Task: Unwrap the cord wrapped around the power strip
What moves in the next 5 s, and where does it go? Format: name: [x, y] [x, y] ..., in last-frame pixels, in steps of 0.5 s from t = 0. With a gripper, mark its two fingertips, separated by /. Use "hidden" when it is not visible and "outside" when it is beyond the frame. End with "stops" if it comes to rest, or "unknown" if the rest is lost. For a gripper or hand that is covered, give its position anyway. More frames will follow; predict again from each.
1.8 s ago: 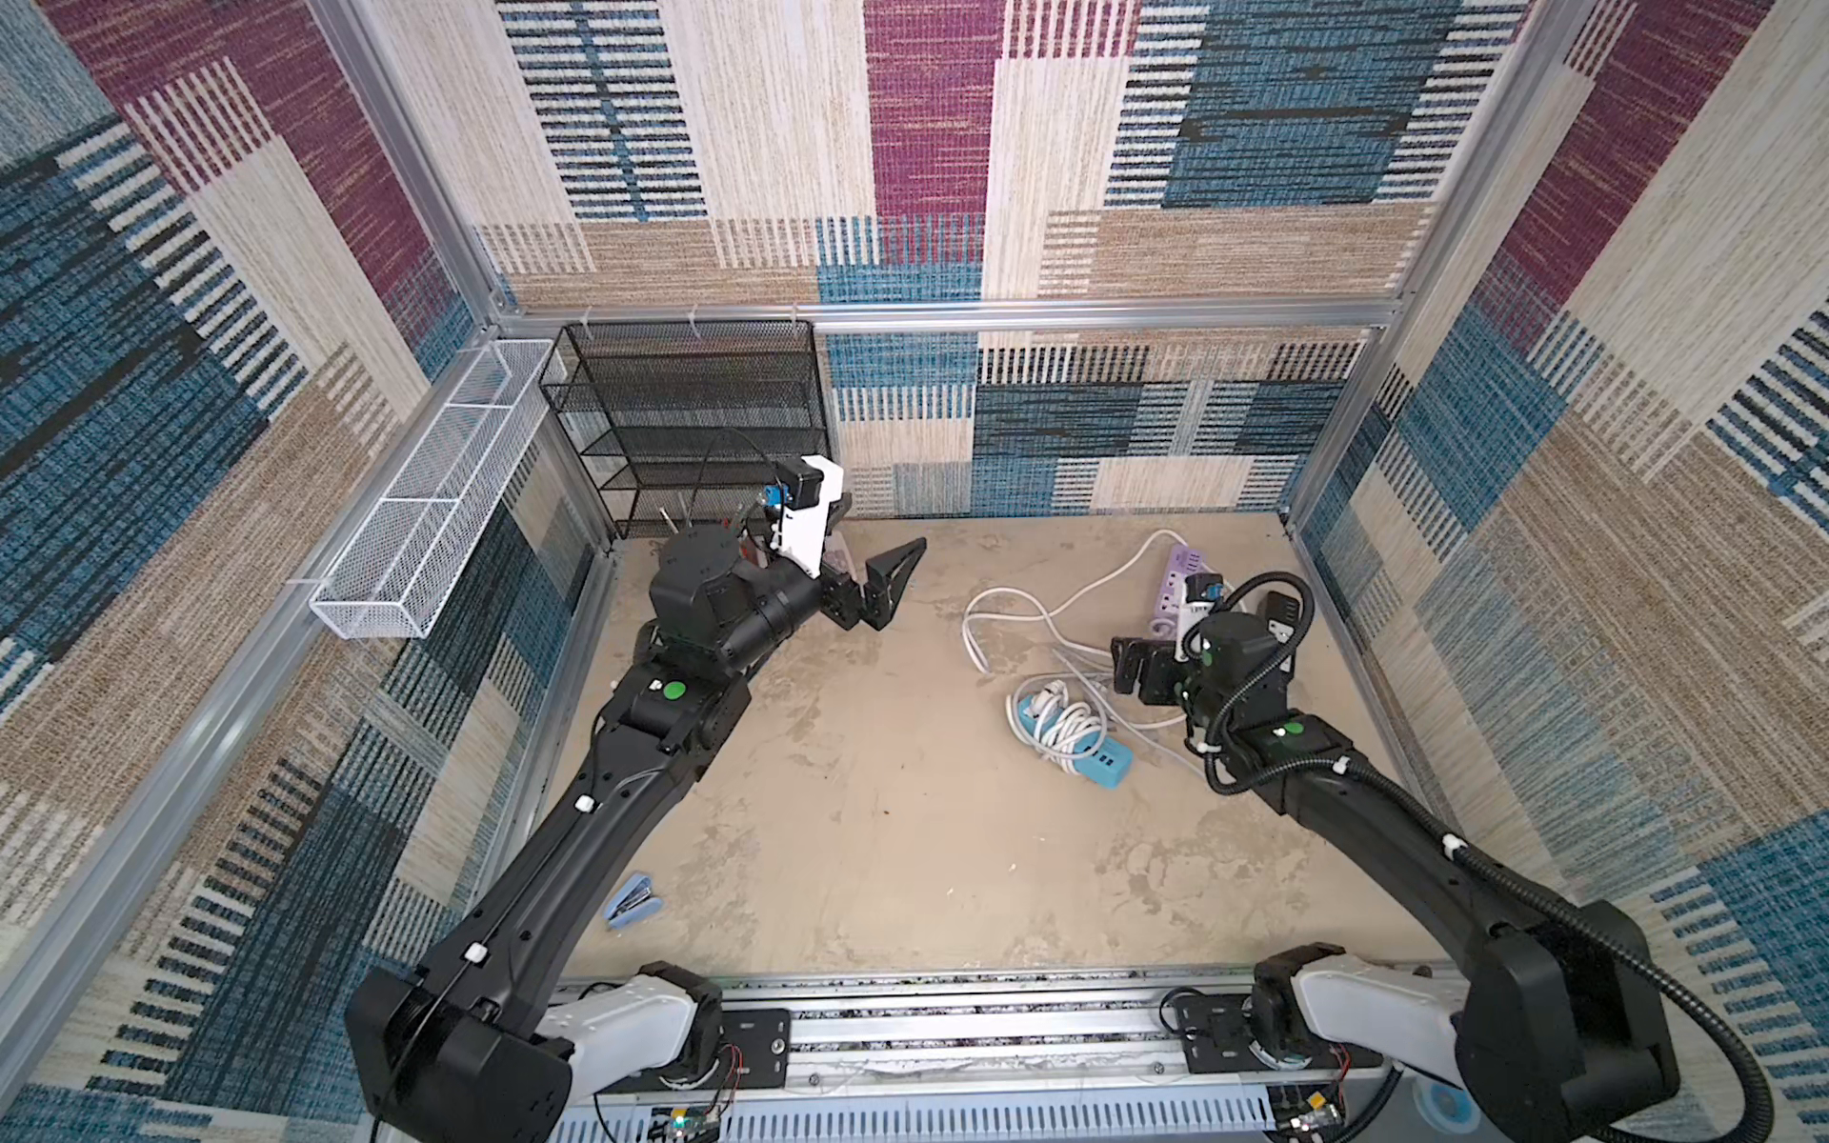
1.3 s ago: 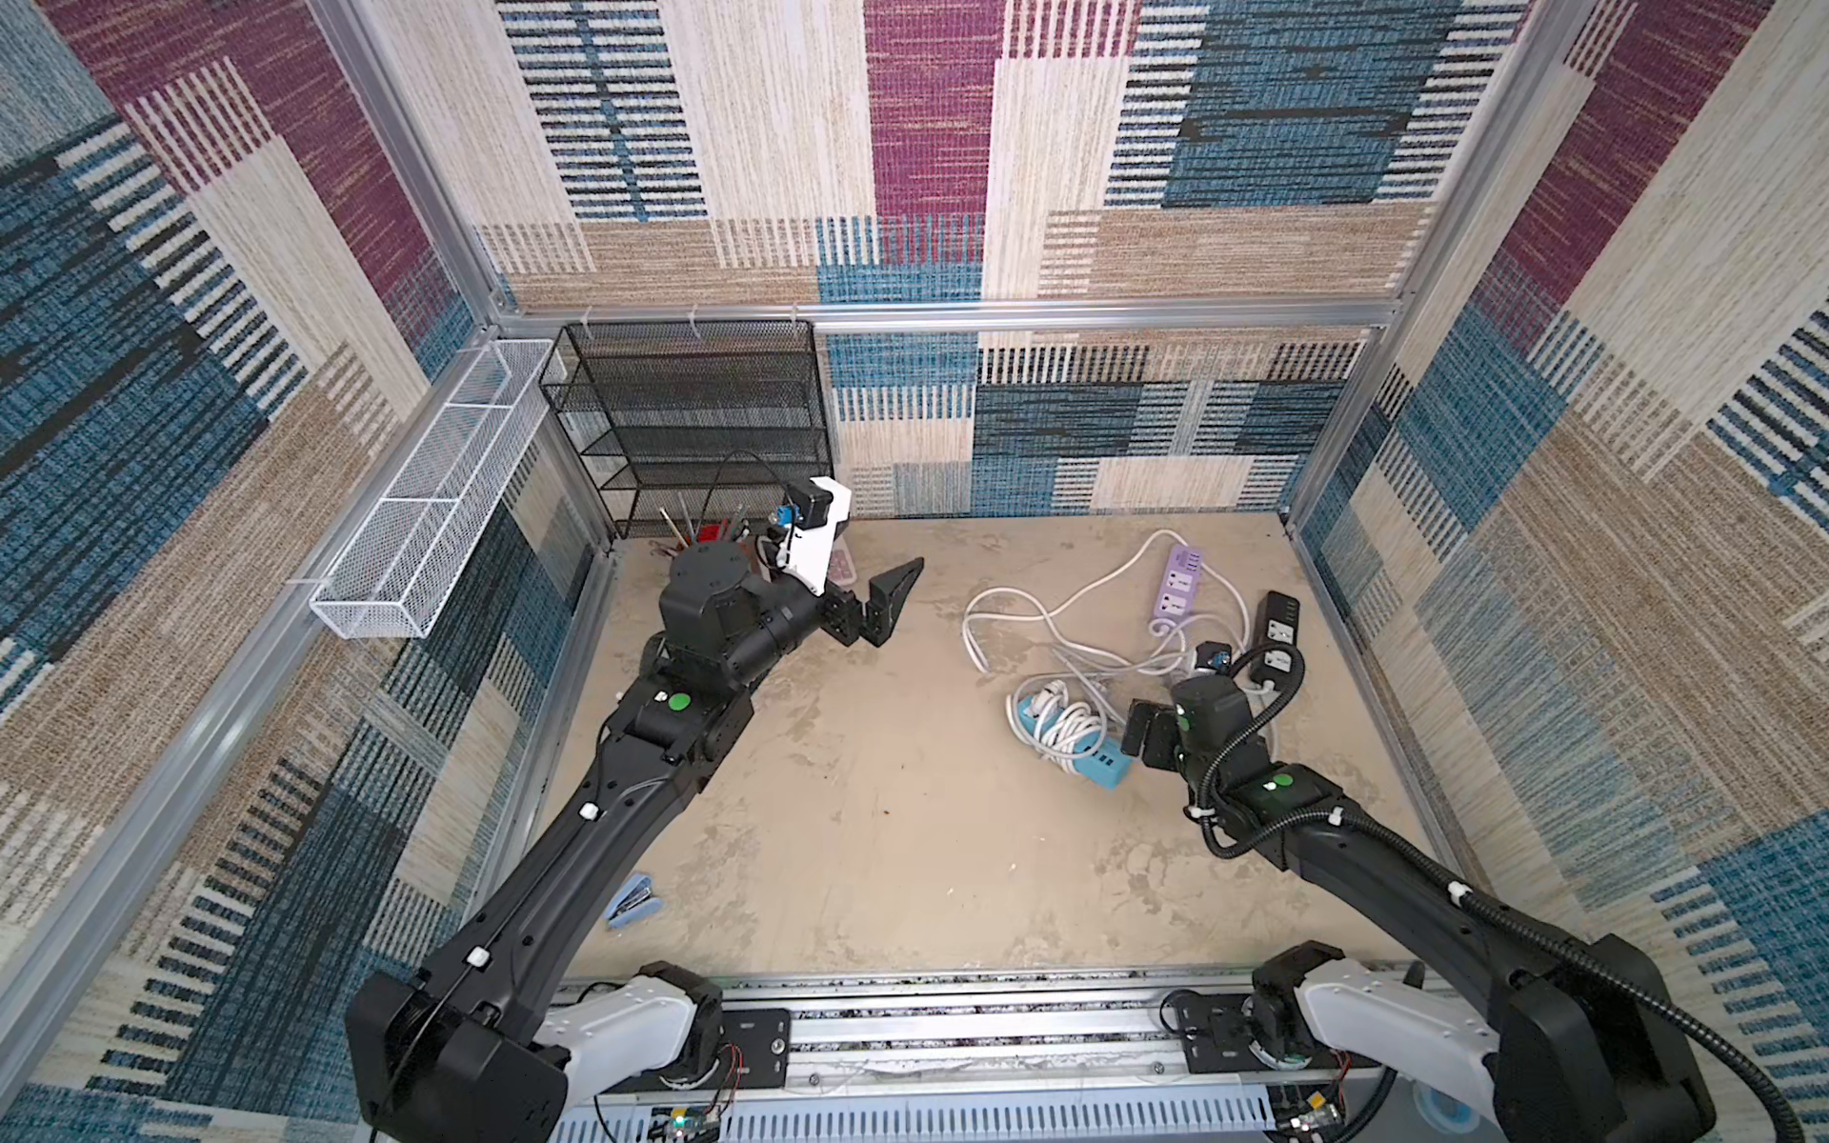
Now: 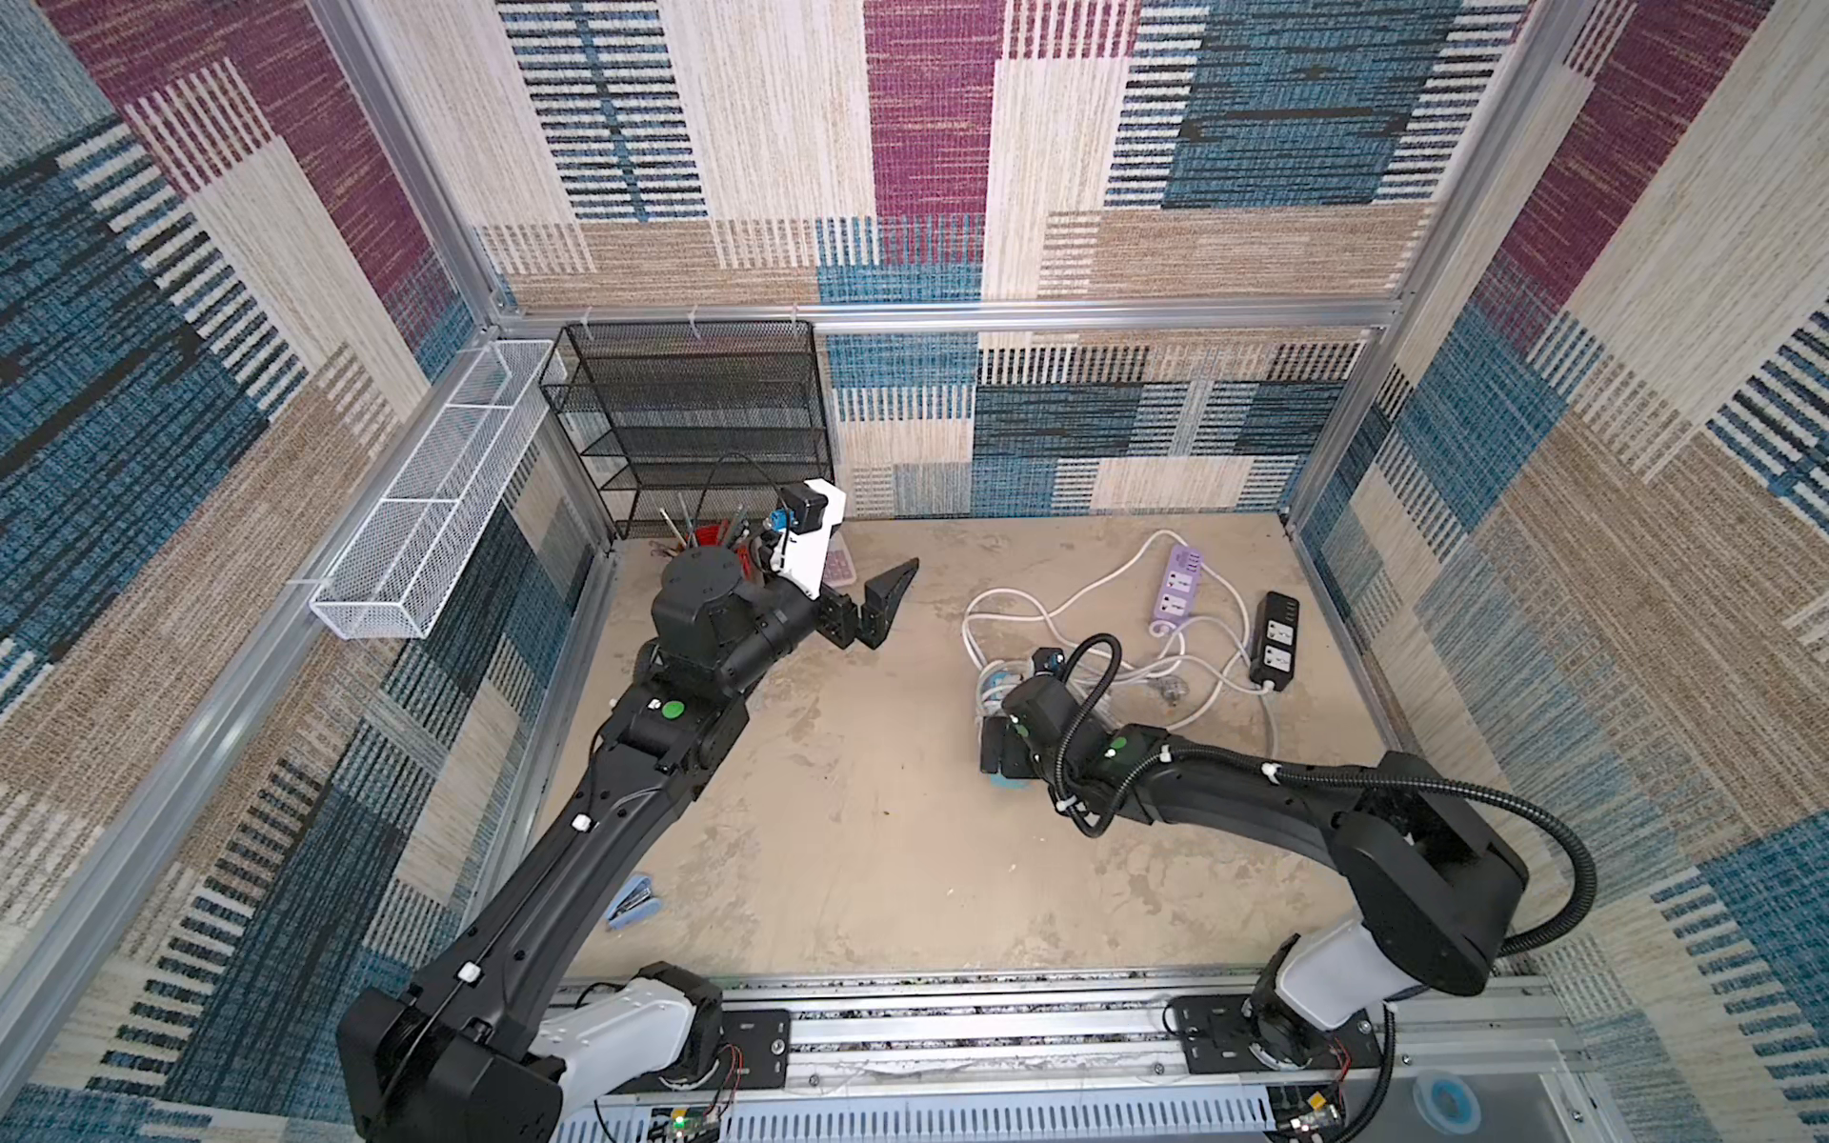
blue power strip: [1006, 726] [1012, 726] [1012, 726] [1012, 726] [1012, 726] [1012, 726] [1012, 726] [1013, 725] [1015, 708] [1003, 649] [945, 619]
white cord of the blue power strip: [1006, 706] [1012, 706] [1012, 706] [1012, 706] [1012, 706] [1012, 706] [1012, 706] [1013, 705] [1016, 692] [1008, 634] [953, 612]
robot's left gripper: [845, 517]/[916, 564] [826, 509]/[904, 555] [827, 572]/[904, 616] [913, 741]/[981, 781] [973, 792]/[1036, 806] [987, 779]/[1044, 777] [990, 774]/[1040, 768] [1000, 765]/[1041, 757] [1012, 769]/[1024, 766] [976, 713]/[996, 712] [896, 669]/[921, 679]
robot's right gripper: [986, 734]/[1056, 735] [993, 639]/[1061, 631] [1034, 621]/[1101, 601] [1045, 579]/[1114, 560] [1050, 573]/[1120, 553] stops

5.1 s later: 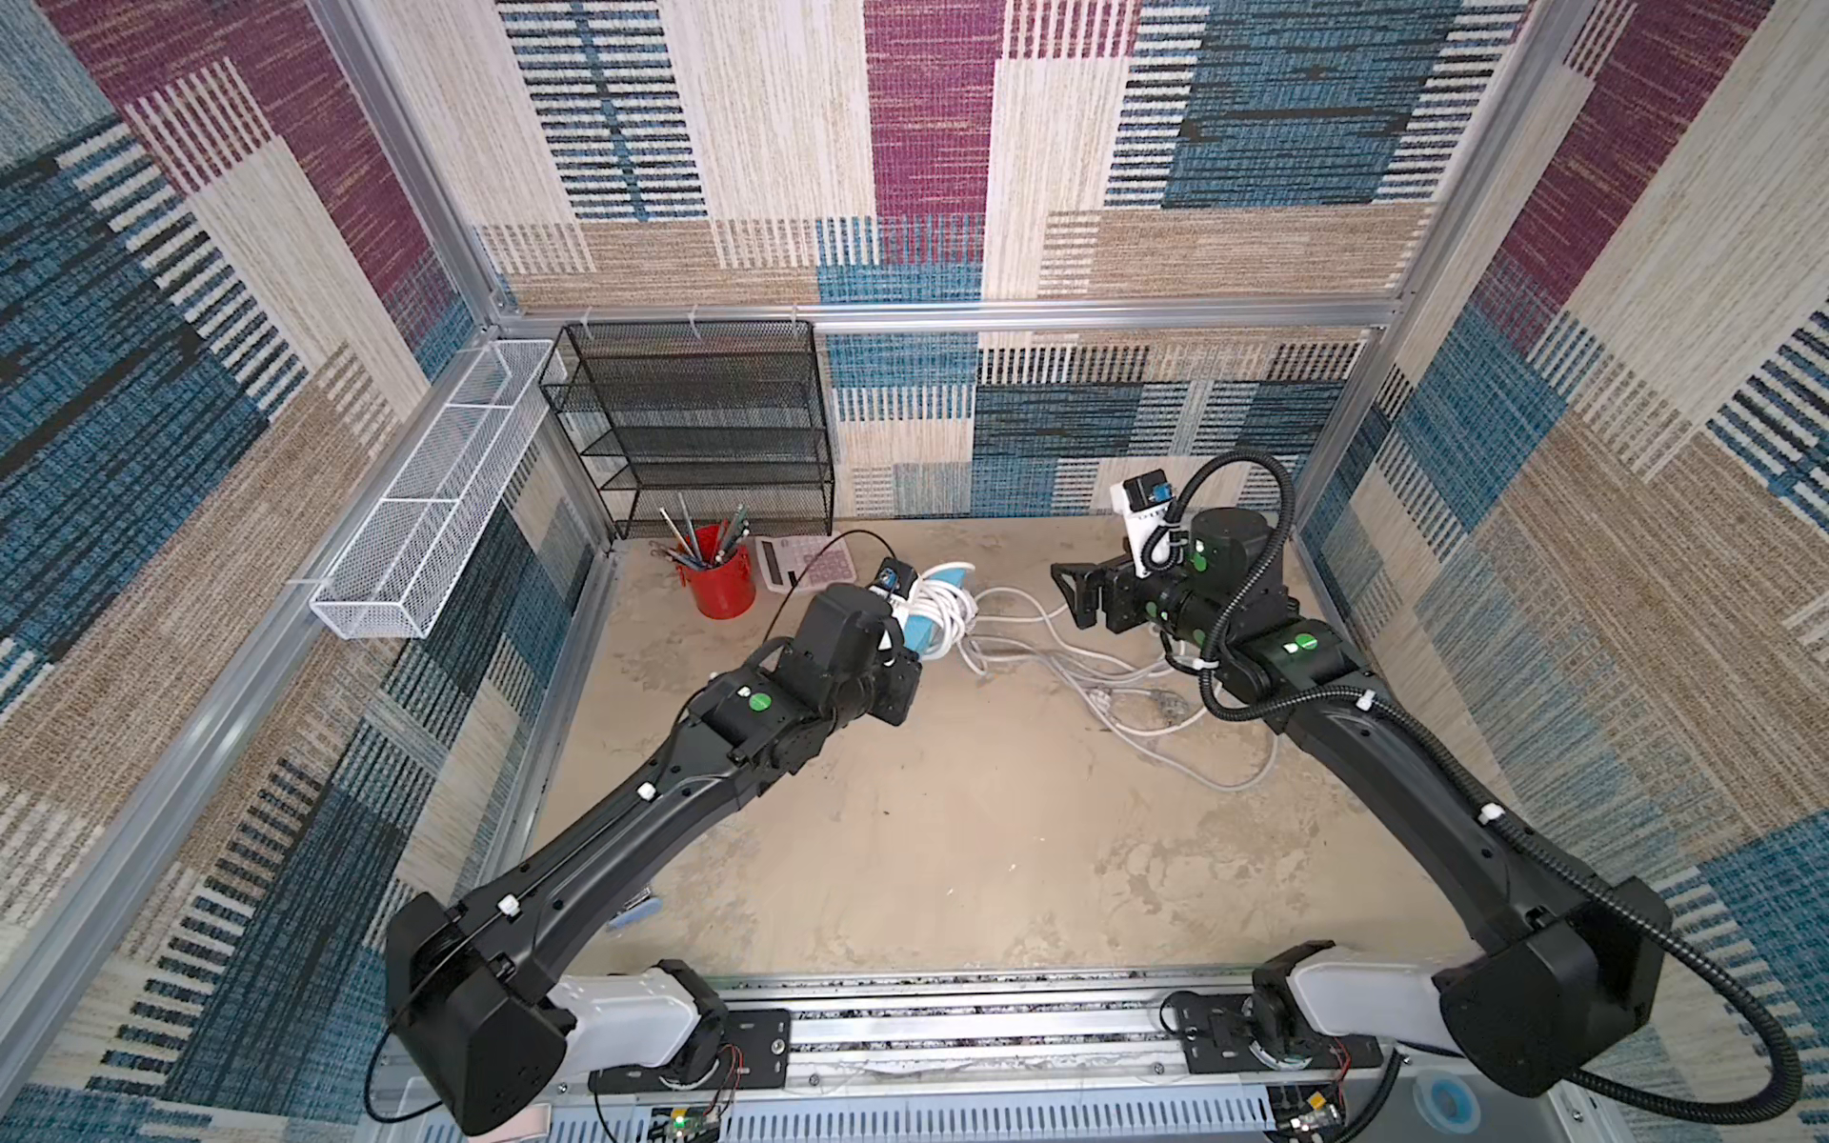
blue power strip: [932, 614] [940, 494] [946, 520] [946, 506] [957, 510] [960, 508] [967, 506] [980, 506] [992, 502] stops
white cord of the blue power strip: [940, 609] [952, 483] [957, 511] [960, 497] [969, 502] [973, 499] [980, 497] [989, 497] [1001, 497] stops
robot's left gripper: [891, 648]/[915, 659] [882, 521]/[902, 535] [880, 539]/[895, 555] [882, 530]/[896, 549] [891, 534]/[905, 554] [897, 536]/[911, 556] [895, 532]/[910, 552] [904, 531]/[919, 550] [940, 536]/[957, 554] [926, 531]/[941, 551] [941, 545]/[960, 560]
robot's right gripper: [1053, 570]/[1121, 544] [1046, 558]/[1109, 518] [1041, 579]/[1100, 520] [1016, 556]/[1063, 506] [1016, 532]/[1044, 502] [1009, 530]/[1035, 503] [1021, 522]/[1031, 512] [1015, 519]/[1026, 509] [1057, 509]/[1068, 500] stops

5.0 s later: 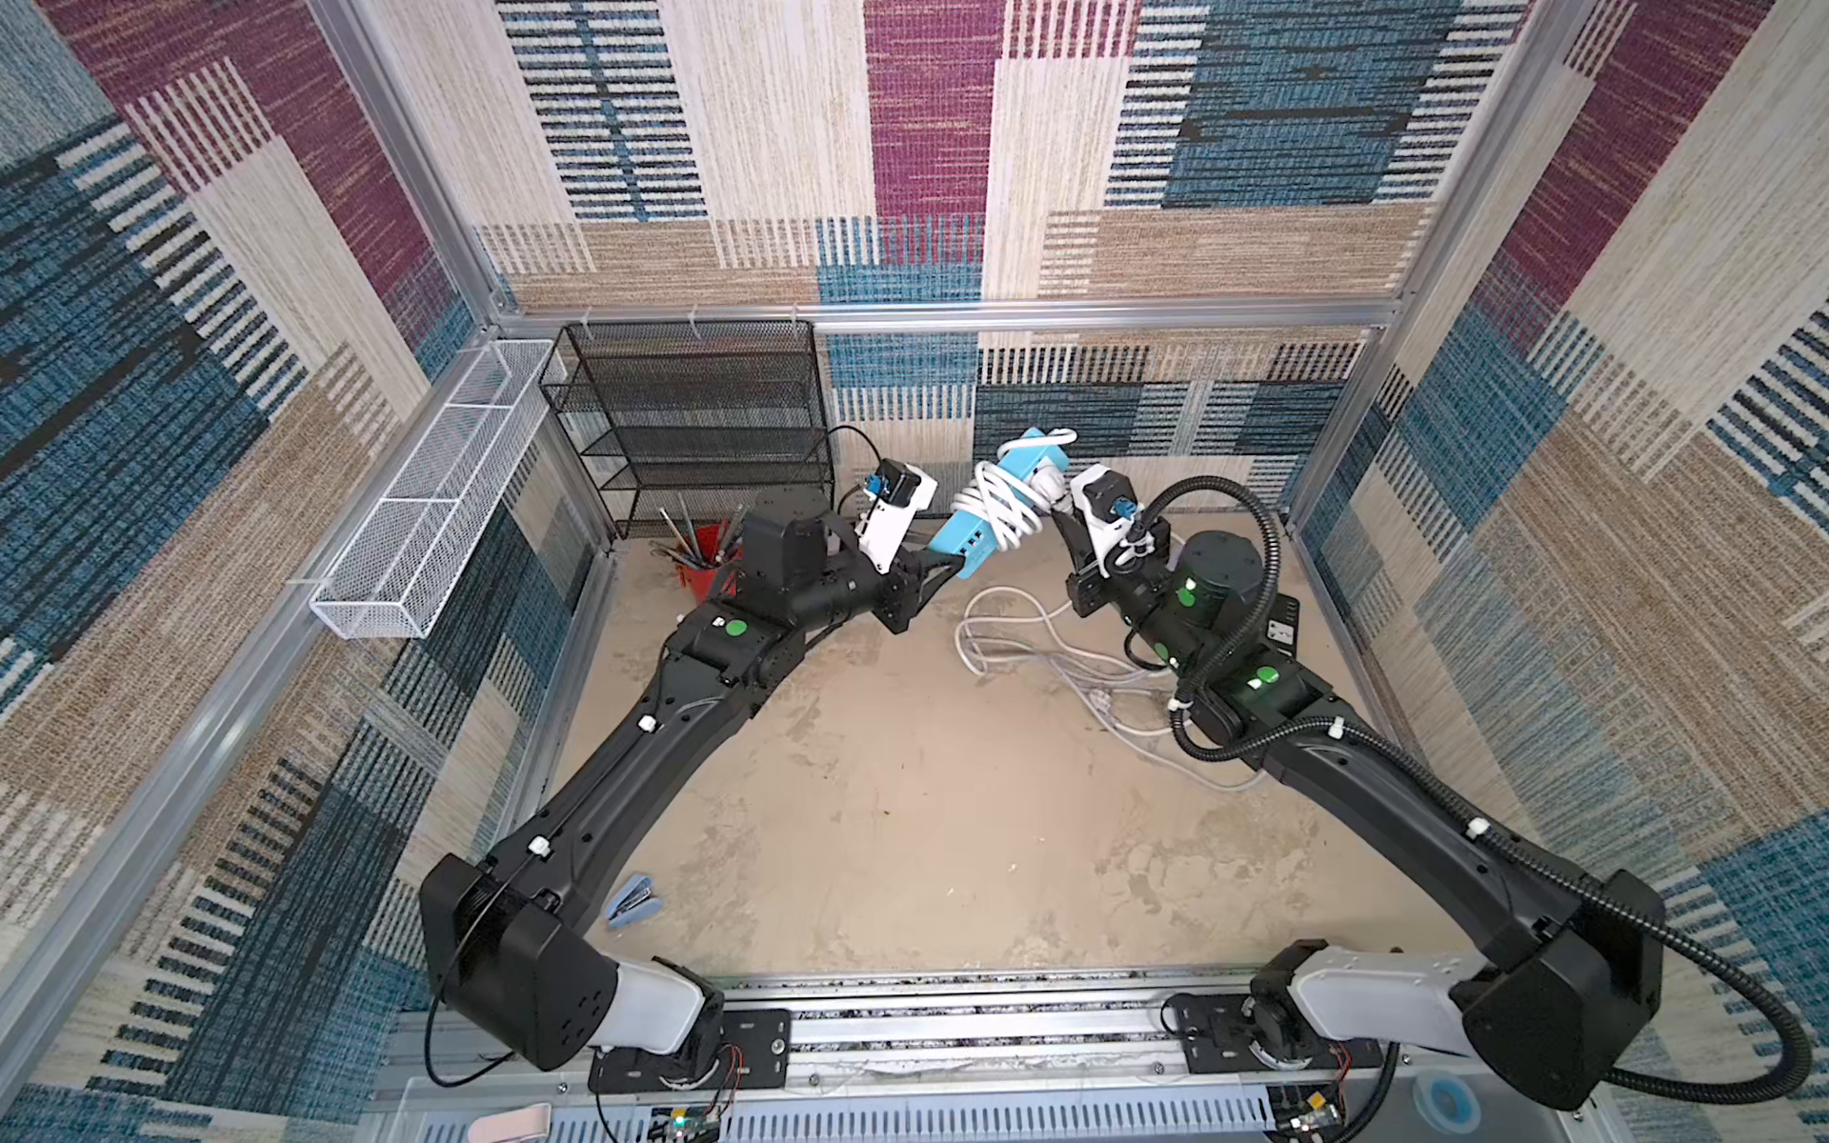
blue power strip: [1000, 503] [1003, 497] [995, 499] [992, 501] [988, 504] [987, 509] [961, 504] [927, 487] [950, 494] [976, 509] [983, 510]
white cord of the blue power strip: [1009, 494] [1012, 491] [1004, 493] [1002, 495] [1000, 498] [999, 503] [972, 497] [936, 481] [959, 492] [983, 509] [989, 511]
robot's left gripper: [941, 545]/[960, 560] [931, 525]/[948, 543] [930, 534]/[948, 548] [919, 521]/[936, 537] [912, 524]/[928, 540] [909, 527]/[924, 542] [900, 523]/[916, 537] [864, 500]/[884, 511] [887, 505]/[903, 520] [902, 512]/[914, 529] [909, 517]/[919, 534]
robot's right gripper: [1050, 512]/[1062, 504] [1069, 511]/[1080, 501] [1039, 520]/[1051, 512] [1081, 507]/[1092, 499] [1073, 525]/[1083, 516] [1064, 540]/[1074, 530] [1061, 566]/[1082, 547] [1039, 559]/[1104, 498] [1041, 540]/[1094, 483] [1026, 546]/[1065, 489] [1018, 541]/[1044, 493]

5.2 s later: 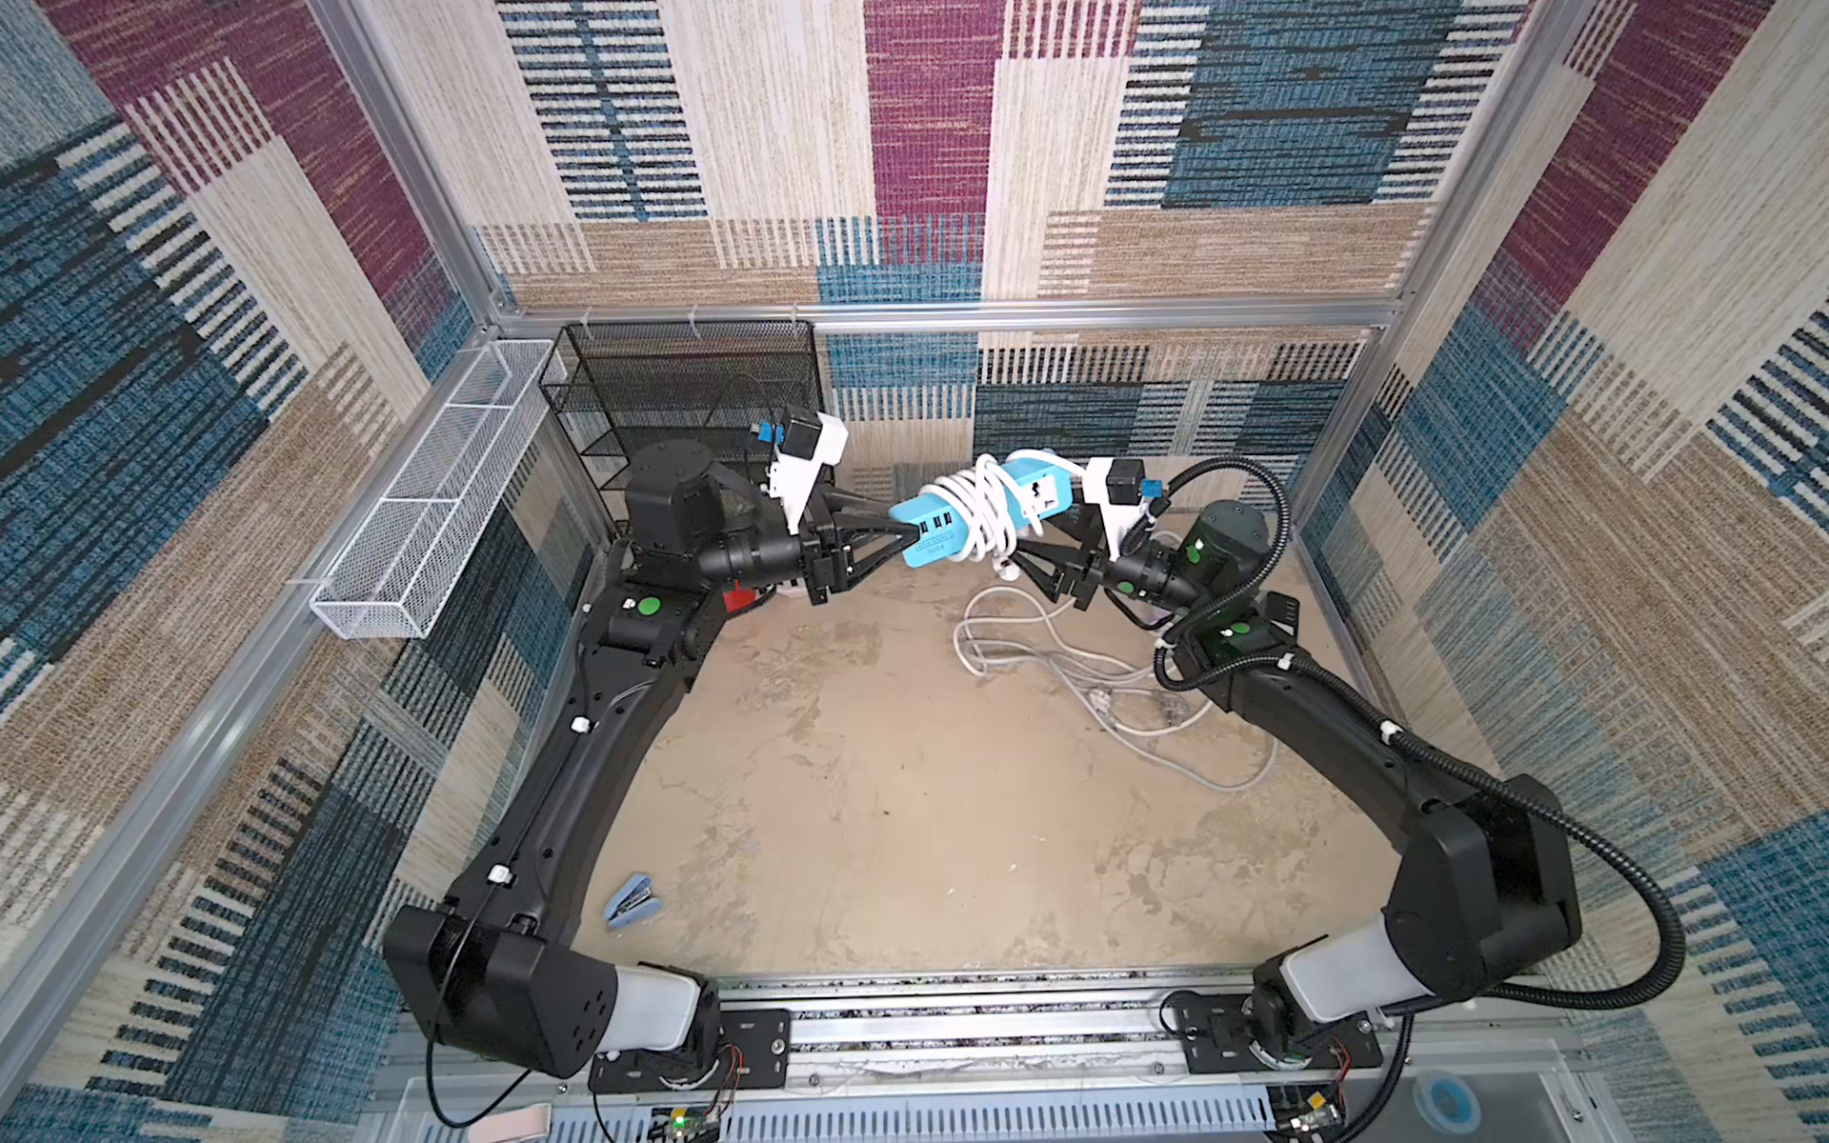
robot's right gripper: [1001, 540]/[1022, 498] [1003, 518]/[1014, 496] [1009, 538]/[1022, 513] [1022, 550]/[1036, 524] [1004, 548]/[1014, 521] [1003, 530]/[1014, 502] [1002, 509]/[1004, 504] [1045, 487]/[1049, 479] [1098, 445]/[1105, 437] [1134, 470]/[1142, 461] [1087, 551]/[1094, 543]

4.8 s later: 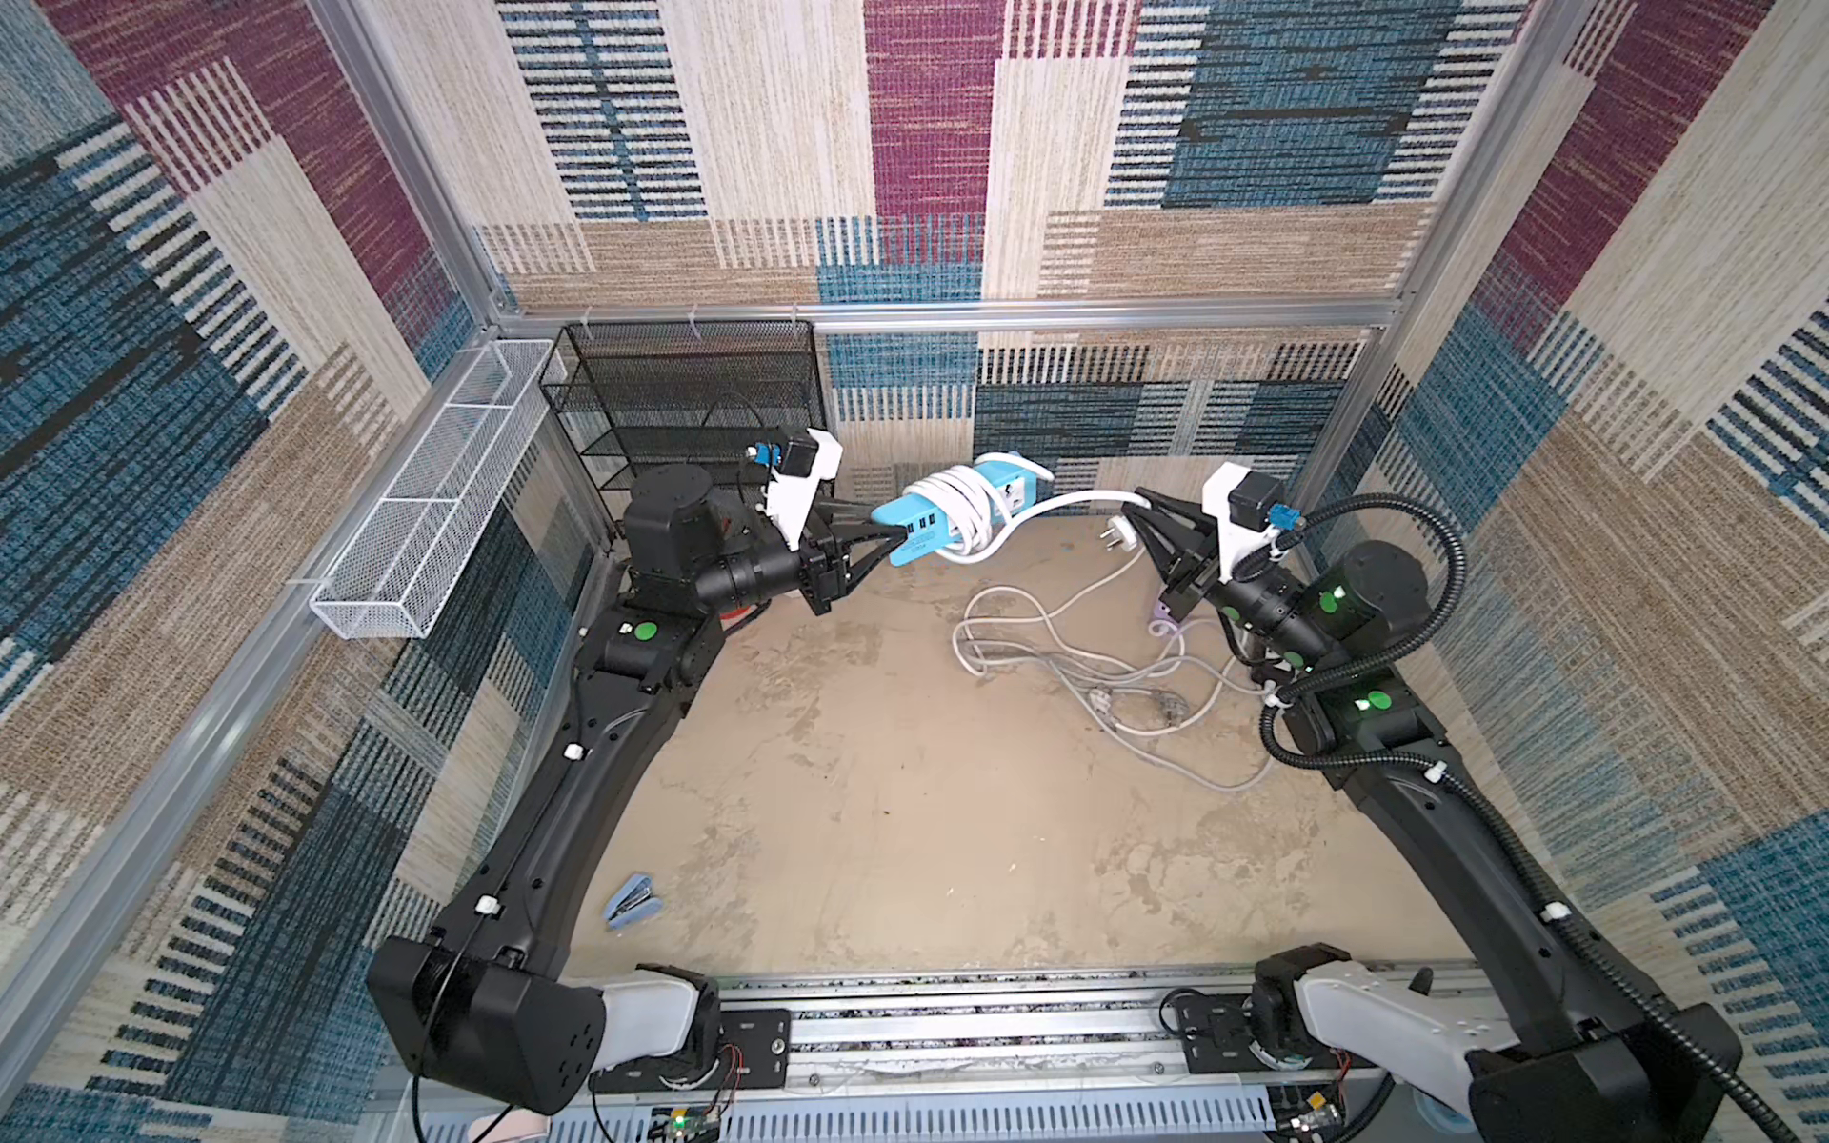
blue power strip: [960, 509] [946, 480] [1020, 523] [1080, 586] [1019, 558] [928, 505] [855, 462] [855, 458] [855, 454] [928, 456] [991, 460]
white cord of the blue power strip: [989, 511] [952, 503] [1011, 534] [1069, 574] [1034, 551] [975, 512] [925, 482] [904, 491] [883, 500] [943, 505] [994, 513]
robot's left gripper: [888, 514]/[903, 532] [878, 493]/[895, 509] [944, 521]/[953, 541] [1004, 575]/[1008, 596] [1002, 586]/[1010, 604] [859, 505]/[880, 519] [795, 484]/[822, 494] [783, 482]/[810, 491] [810, 476]/[835, 487] [878, 477]/[897, 492] [916, 468]/[929, 485]
robot's right gripper: [1123, 505]/[1131, 497] [1048, 604]/[1054, 597] [1029, 596]/[1035, 591] [1100, 486]/[1107, 481] [1183, 436]/[1192, 429] [1216, 501]/[1226, 498] [1208, 561]/[1218, 561] [1200, 578]/[1212, 578] [1157, 578]/[1223, 570] [1097, 573]/[1146, 531] [1021, 555]/[1059, 495]

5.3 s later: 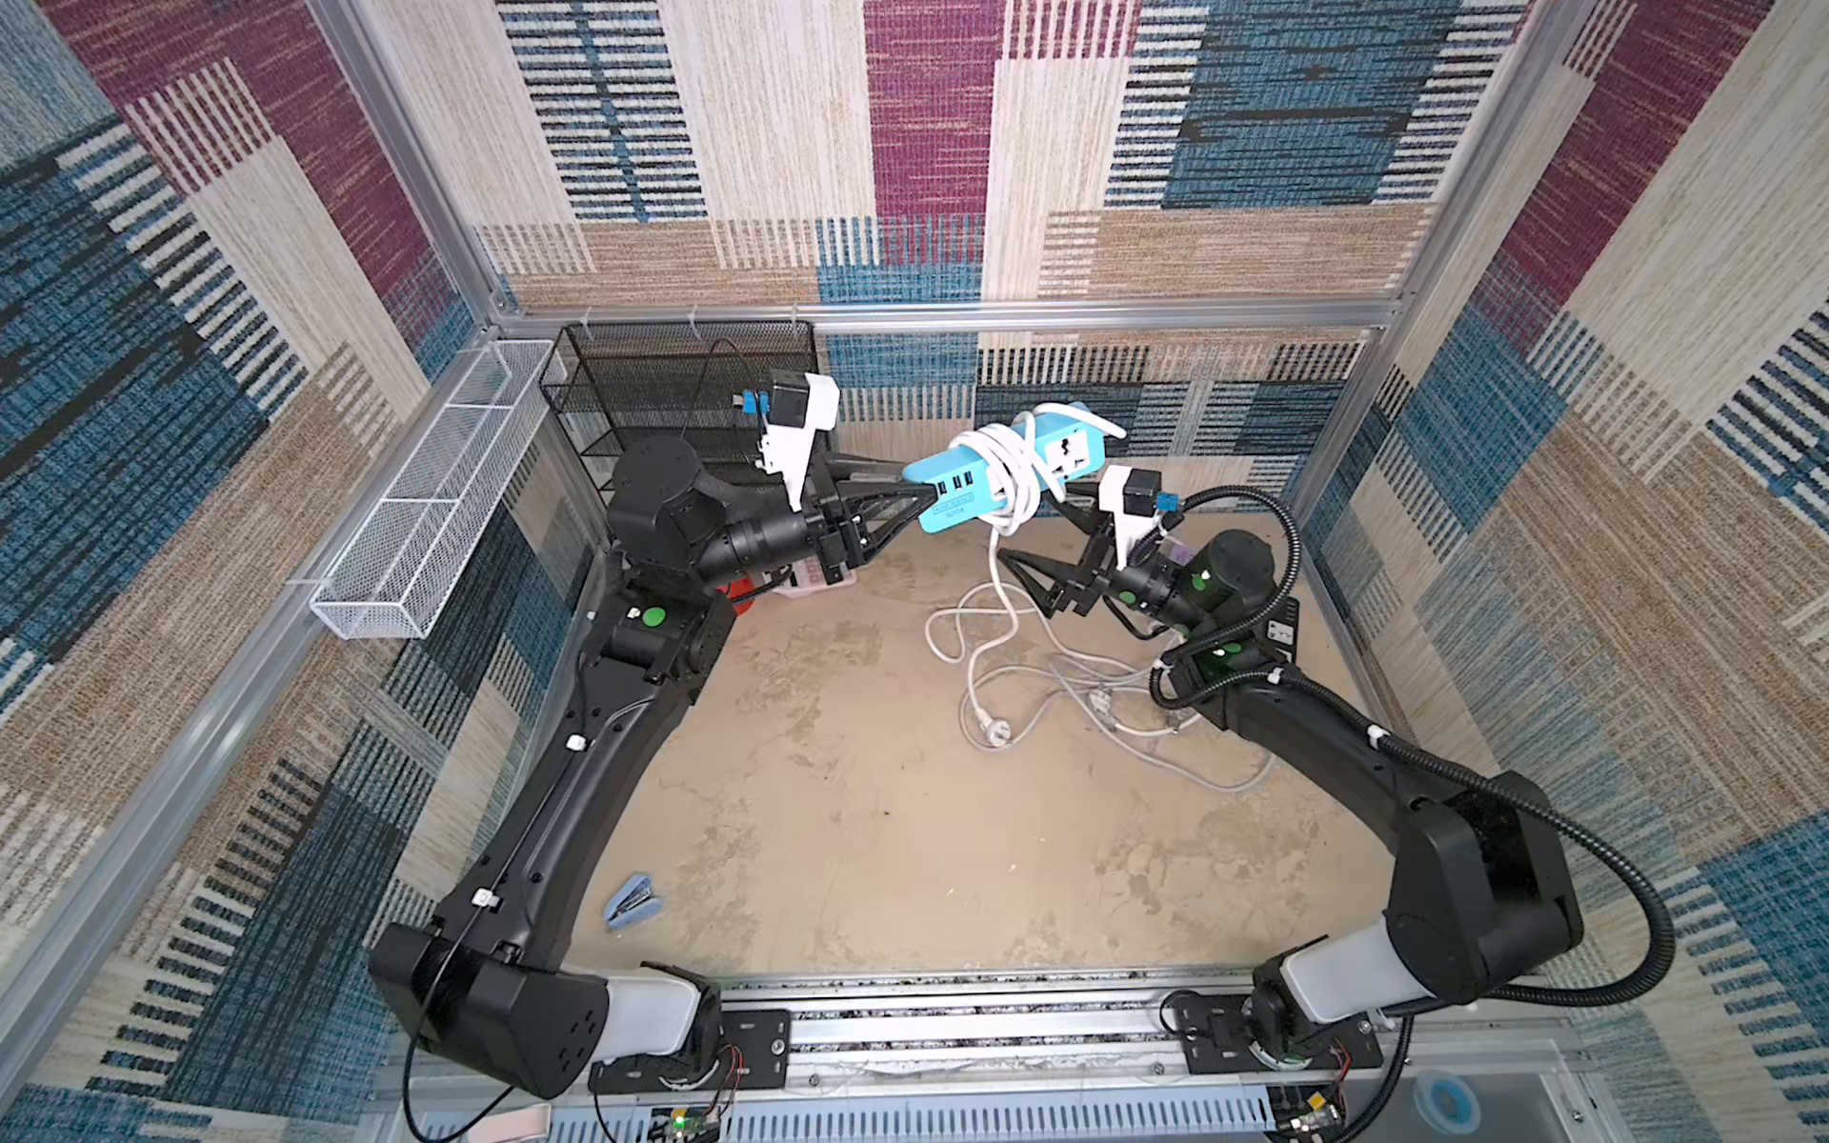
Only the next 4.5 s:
blue power strip: [1006, 469] [1014, 477] [1020, 496] [1016, 518] [981, 513] [952, 483] [1026, 510] [1090, 580] [1042, 573] [966, 520]
white cord of the blue power strip: [1000, 526] [1014, 534] [1030, 538] [1047, 542] [1041, 551] [1002, 557] [1033, 574] [1089, 584] [1107, 575] [1072, 577]
robot's left gripper: [923, 473]/[934, 490] [928, 477]/[936, 495] [929, 487]/[936, 507] [943, 517]/[949, 535] [913, 511]/[926, 526] [881, 493]/[899, 507] [947, 502]/[956, 520] [1022, 573]/[1025, 592] [983, 570]/[993, 585] [897, 519]/[916, 531]
robot's right gripper: [1000, 550]/[1035, 487] [981, 548]/[1002, 502] [1008, 510]/[1010, 504] [1068, 448]/[1072, 443] [1112, 484]/[1118, 479] [1063, 581]/[1067, 576] [1020, 576]/[1023, 572] [1078, 476]/[1082, 473] [1161, 436]/[1166, 431] [1153, 520]/[1158, 516]

